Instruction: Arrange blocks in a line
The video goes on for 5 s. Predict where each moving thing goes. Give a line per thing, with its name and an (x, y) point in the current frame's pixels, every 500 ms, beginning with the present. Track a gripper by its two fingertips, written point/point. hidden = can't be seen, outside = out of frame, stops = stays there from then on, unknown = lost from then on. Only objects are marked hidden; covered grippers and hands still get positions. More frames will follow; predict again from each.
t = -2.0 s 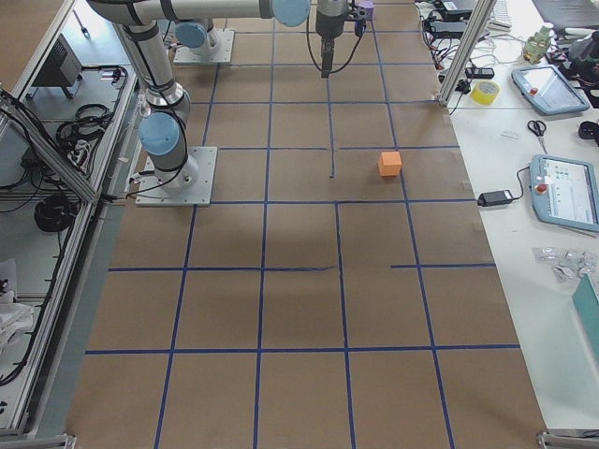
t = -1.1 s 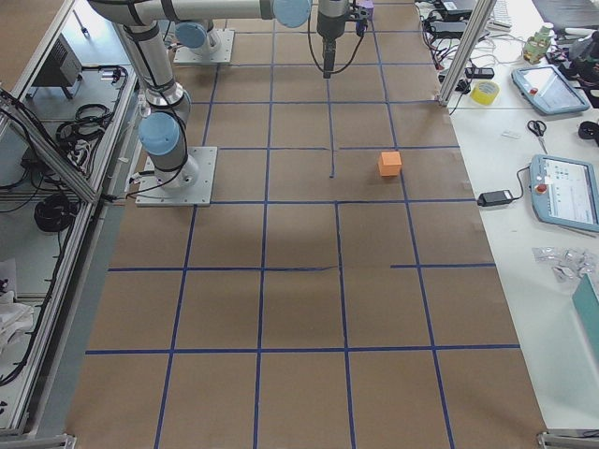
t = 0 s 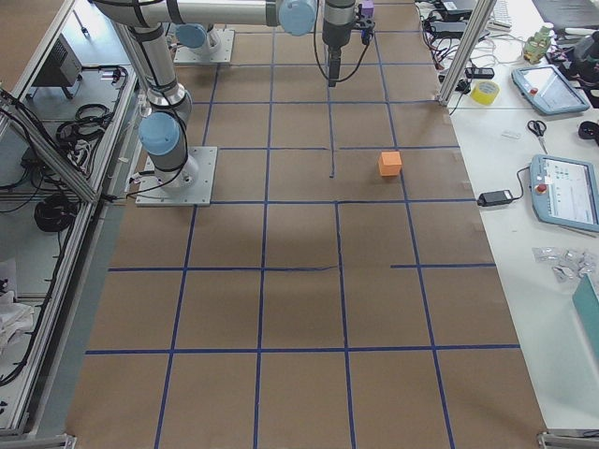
orange block: (389, 164) (389, 164) (389, 164) (389, 164) (389, 164) (390, 164) (392, 164) (390, 130) (382, 106) (371, 99) (360, 92)
robot's right gripper: (332, 69)/(332, 87) (353, 86)/(355, 104) (377, 121)/(383, 140) (387, 142)/(394, 161) (390, 152)/(396, 170) (391, 157)/(396, 175) (394, 160)/(397, 172) (396, 132)/(398, 144) (382, 98)/(381, 109) (369, 90)/(369, 100) (361, 88)/(362, 97)

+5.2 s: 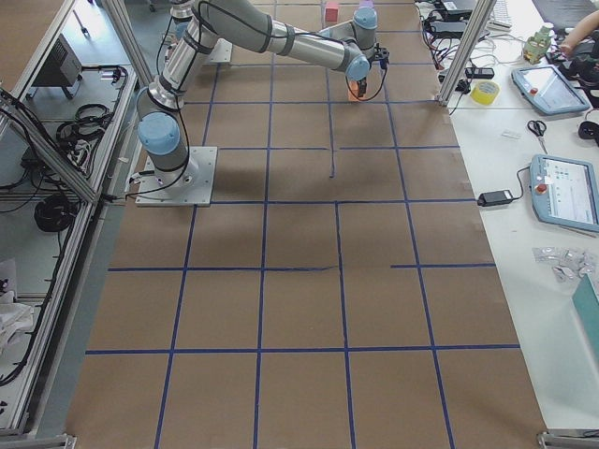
orange block: (357, 90) (355, 90) (354, 90) (353, 90) (353, 90) (353, 90) (353, 90) (353, 90) (353, 90) (353, 90) (358, 75)
robot's left gripper: outside outside outside outside outside outside (340, 17)/(338, 29) (348, 62)/(347, 73) (352, 72)/(352, 84) (350, 75)/(352, 88) (349, 81)/(350, 93)
robot's right gripper: (359, 88)/(360, 98) (356, 88)/(357, 97) (354, 80)/(356, 94) (362, 68)/(363, 84) (366, 66)/(365, 84) (357, 74)/(356, 91) (342, 77)/(340, 94) (336, 76)/(334, 94) (334, 68)/(332, 86) (331, 60)/(328, 79) (326, 57)/(327, 76)

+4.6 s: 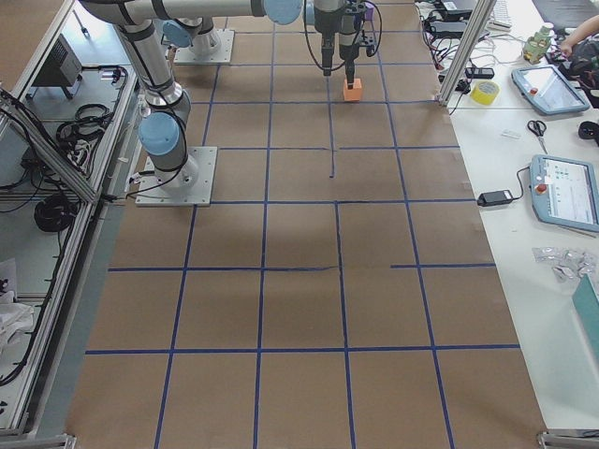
orange block: (353, 90) (360, 70) (367, 49) (373, 35) hidden hidden (347, 5) (347, 6) (347, 8) stops
robot's left gripper: (350, 76)/(351, 89) (349, 84)/(349, 94) (360, 67)/(361, 74) (368, 25)/(370, 31) outside/(360, 4) outside outside/(350, 0) (349, 3)/(349, 8) (347, 8)/(348, 12) stops

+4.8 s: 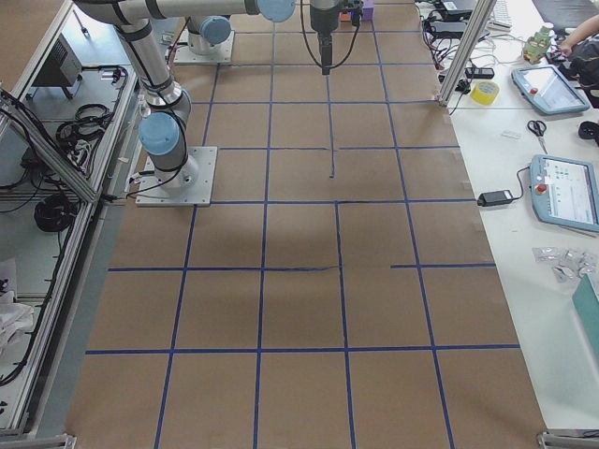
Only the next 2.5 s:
robot's left gripper: (346, 11)/(346, 16) (351, 2)/(350, 10) outside/(352, 9) (342, 8)/(340, 20) outside outside

